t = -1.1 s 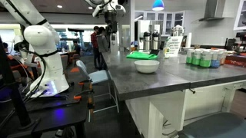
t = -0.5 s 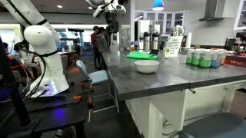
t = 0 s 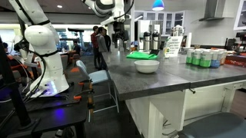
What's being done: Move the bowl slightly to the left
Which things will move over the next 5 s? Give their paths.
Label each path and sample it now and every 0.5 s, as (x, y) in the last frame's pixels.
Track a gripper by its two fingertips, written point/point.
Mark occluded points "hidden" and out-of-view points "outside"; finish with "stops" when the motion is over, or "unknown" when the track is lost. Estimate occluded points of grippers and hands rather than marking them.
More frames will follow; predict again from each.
white bowl: (147, 66) (147, 66) (147, 66) (146, 66) (144, 65) (142, 62) (138, 58) (132, 60) (128, 61) stops
gripper: (125, 47)/(117, 48) (133, 56)/(123, 56) (139, 61)/(128, 61) (136, 67)/(130, 66) (133, 66)/(132, 66) (133, 60)/(132, 60) (129, 58)/(128, 58) (123, 60)/(123, 61) (120, 61)/(120, 62) (122, 60)/(116, 61) (124, 53)/(115, 54)

